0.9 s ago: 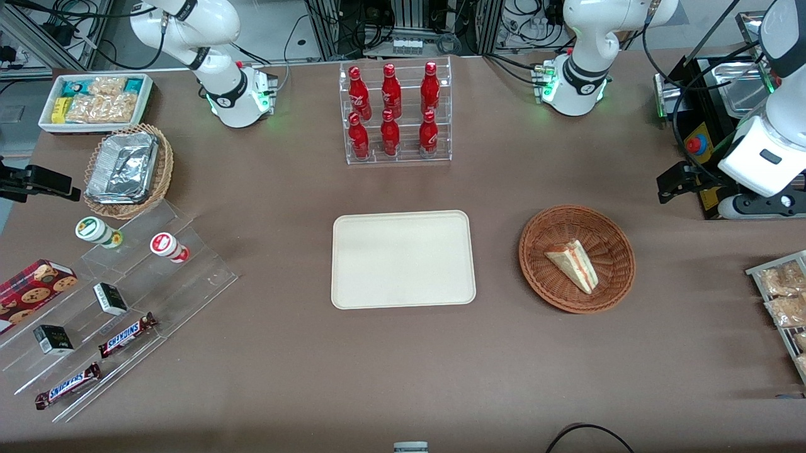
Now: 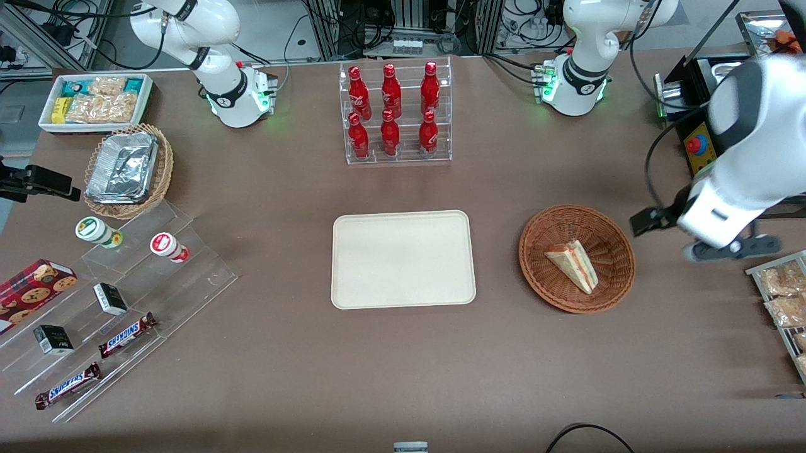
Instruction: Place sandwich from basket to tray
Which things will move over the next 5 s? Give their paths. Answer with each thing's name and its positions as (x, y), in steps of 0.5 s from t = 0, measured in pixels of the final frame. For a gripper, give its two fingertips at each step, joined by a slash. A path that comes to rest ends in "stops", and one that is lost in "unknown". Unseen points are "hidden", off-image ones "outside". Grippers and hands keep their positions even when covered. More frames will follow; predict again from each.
triangular sandwich: (574, 266) (574, 266) (574, 266) (574, 266) (575, 261) (552, 255) (469, 257) (409, 258) (401, 257) stops
gripper: (637, 231)/(683, 226) (580, 257)/(613, 242) (568, 255)/(596, 237) (560, 262)/(586, 246) (573, 257)/(582, 251) (546, 239)/(552, 236) (461, 237)/(467, 236) (407, 242)/(412, 242) (399, 242)/(404, 242) (393, 245)/(407, 245) (394, 236)/(432, 236)

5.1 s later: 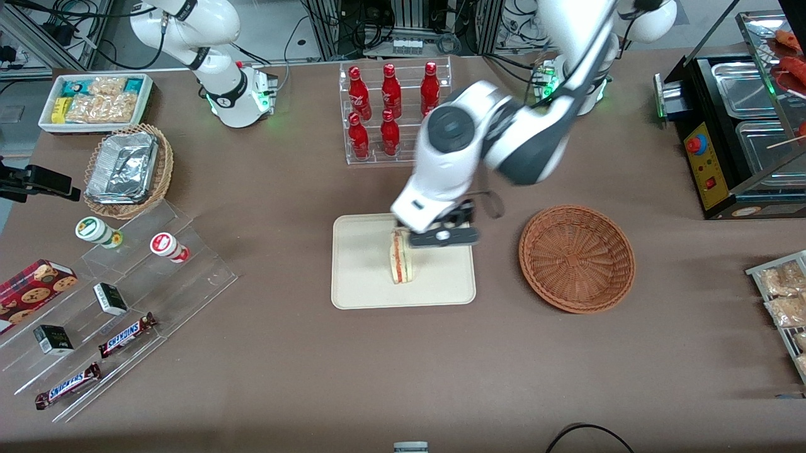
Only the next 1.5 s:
gripper: (414, 230)/(455, 227) (517, 217)/(563, 205) (627, 205)/(676, 199) (666, 185)/(718, 185)

